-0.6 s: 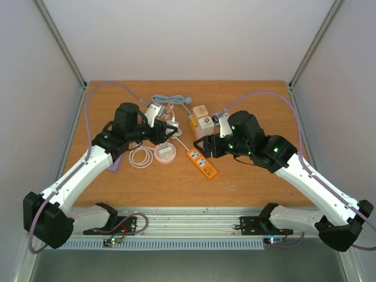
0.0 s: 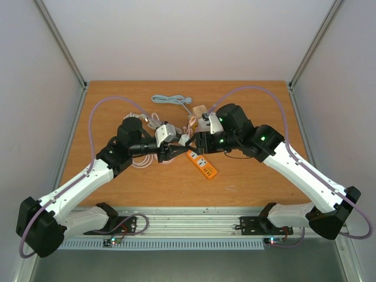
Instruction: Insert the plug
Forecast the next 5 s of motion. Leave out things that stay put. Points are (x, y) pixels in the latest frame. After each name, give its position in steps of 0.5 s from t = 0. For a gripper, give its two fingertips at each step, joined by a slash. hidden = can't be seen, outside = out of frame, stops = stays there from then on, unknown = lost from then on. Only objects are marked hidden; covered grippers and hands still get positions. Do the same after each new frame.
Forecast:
white plug with pink cable: (184, 140) (184, 143) (187, 146) (197, 149) (204, 152) (205, 155) (204, 156) (204, 156) (203, 156) (201, 157) (205, 157)
robot's left gripper: (185, 138)/(188, 148) (185, 141)/(188, 151) (184, 140)/(188, 153) (163, 124)/(179, 141) (138, 116)/(160, 125) (140, 119)/(162, 128) (142, 120)/(164, 129) stops
robot's right gripper: (186, 148)/(196, 141) (183, 147)/(190, 143) (183, 146)/(188, 144) (196, 152)/(200, 147) (204, 154)/(208, 150) (203, 157)/(207, 153) (202, 157)/(206, 153) (203, 158)/(206, 153) (201, 158)/(205, 154) (200, 159)/(203, 155) (204, 158)/(207, 153)

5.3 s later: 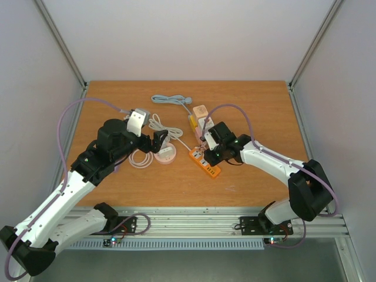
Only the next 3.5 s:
white plug with pink cable: (205, 157) (201, 158) (199, 159) stops
orange power strip: (205, 163) (201, 165) (197, 167) (196, 166) stops
robot's left gripper: (145, 121)/(166, 131) (145, 121)/(166, 131) (145, 121)/(166, 131) (145, 121)/(166, 131) (142, 124)/(164, 133) (124, 133)/(148, 130) (100, 145)/(125, 142) (65, 143)/(94, 139)
robot's right gripper: (205, 158)/(209, 154) (202, 159)/(206, 154) (195, 167)/(198, 162) (194, 165)/(198, 161) (193, 162)/(198, 159) (189, 154)/(204, 144) (223, 137)/(244, 129) (271, 140)/(302, 138)

